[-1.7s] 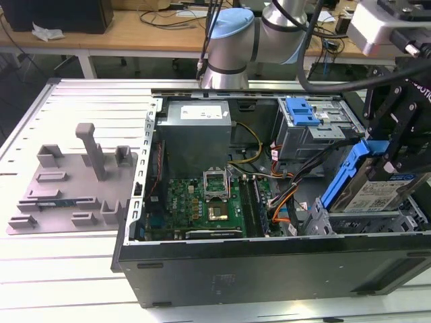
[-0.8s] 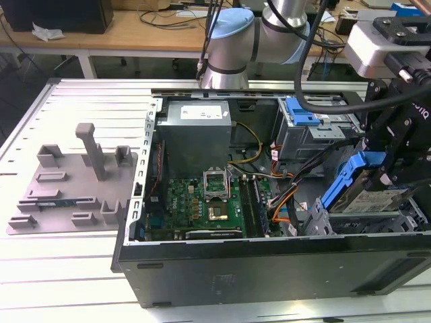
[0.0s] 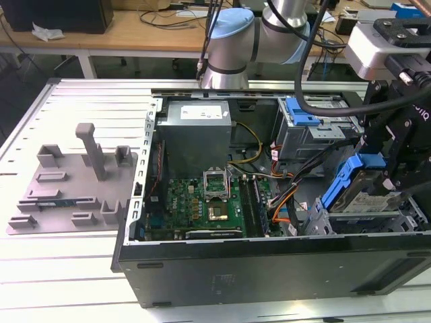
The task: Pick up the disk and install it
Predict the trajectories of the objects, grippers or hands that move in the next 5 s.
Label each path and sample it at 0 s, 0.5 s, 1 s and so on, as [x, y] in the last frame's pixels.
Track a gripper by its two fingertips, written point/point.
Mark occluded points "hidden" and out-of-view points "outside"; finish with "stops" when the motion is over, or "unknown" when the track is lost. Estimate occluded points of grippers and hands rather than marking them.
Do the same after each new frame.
hard disk in blue caddy: [366, 190] [361, 198] [356, 205] [351, 213] [346, 220] stops
gripper: [365, 159]/[380, 184] [365, 159]/[379, 184] [364, 156]/[381, 186] [364, 156]/[381, 186] [364, 156]/[381, 186] [364, 156]/[381, 186] [361, 151]/[377, 179] [357, 143]/[371, 170] [356, 139]/[368, 165] [356, 135]/[367, 159] [363, 133]/[374, 157]

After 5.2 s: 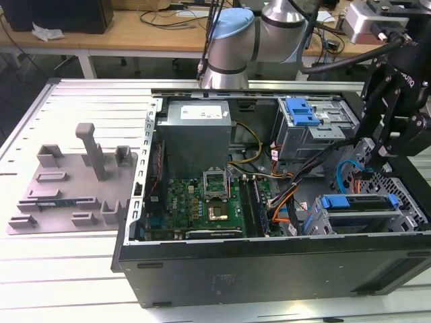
gripper: [365, 133]/[377, 157] [366, 130]/[378, 153] [370, 130]/[381, 153] [369, 131]/[380, 152] [375, 133]/[388, 153] [380, 137]/[393, 155] [379, 141]/[392, 158] [380, 144]/[393, 161] [380, 151]/[388, 161] [377, 153]/[383, 162] [374, 154]/[381, 163]

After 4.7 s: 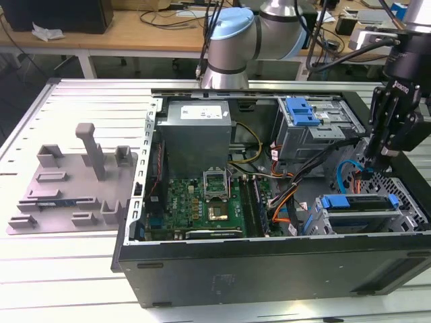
black power cable connector: [374, 166] [374, 166] [374, 166] [374, 166] [374, 166] [374, 167] [375, 167] [375, 168] [376, 169] [376, 172] [376, 175]
gripper: [375, 153]/[381, 162] [374, 155]/[380, 163] [374, 155]/[380, 164] [374, 157]/[379, 163] [376, 159]/[377, 161] [376, 159]/[377, 161] [375, 158]/[376, 160] [376, 159]/[378, 161] [378, 161]/[380, 163] [379, 164]/[381, 166] [379, 166]/[381, 169]

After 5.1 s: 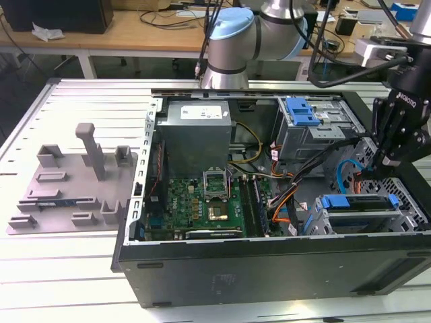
black power cable connector: [376, 176] [376, 178] [376, 180] [376, 182] [376, 184] [377, 186] [377, 188] stops
gripper: [379, 167]/[382, 169] [380, 169]/[382, 172] [380, 171]/[383, 174] [380, 172]/[382, 175] [380, 174]/[383, 177] [381, 176]/[383, 179] [381, 177]/[384, 180] [382, 178]/[384, 182] stops

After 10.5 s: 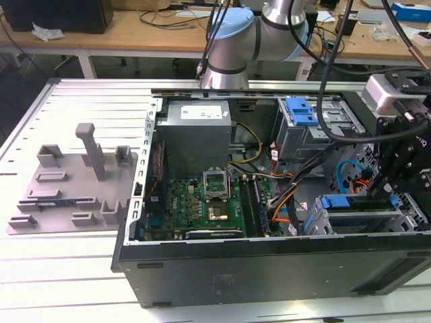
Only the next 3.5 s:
gripper: [379, 185]/[382, 189] [379, 186]/[381, 189] [379, 186]/[381, 190] [378, 187]/[380, 190] [377, 188]/[380, 191] [377, 187]/[380, 191] [378, 180]/[385, 191] [384, 172]/[391, 183]

